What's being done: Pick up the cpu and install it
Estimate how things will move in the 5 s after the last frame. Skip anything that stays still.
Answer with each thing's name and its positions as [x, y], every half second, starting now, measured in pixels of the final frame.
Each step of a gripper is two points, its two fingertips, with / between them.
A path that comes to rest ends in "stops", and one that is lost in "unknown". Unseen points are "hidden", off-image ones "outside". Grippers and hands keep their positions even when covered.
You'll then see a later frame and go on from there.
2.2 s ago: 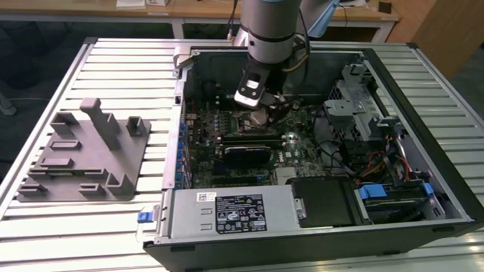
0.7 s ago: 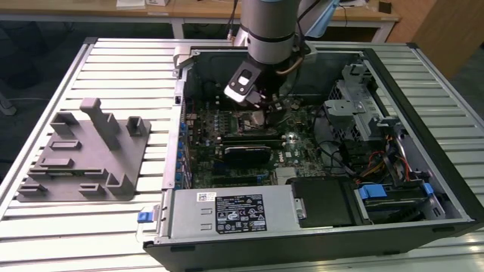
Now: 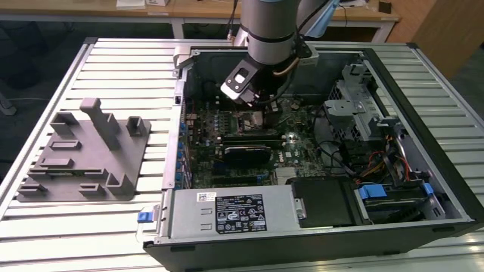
gripper: [266, 127]/[262, 113] [265, 127]/[262, 113] [265, 126]/[262, 111] [263, 126]/[260, 112] [261, 127]/[258, 113] [260, 128]/[257, 113] [259, 127]/[256, 113] stops

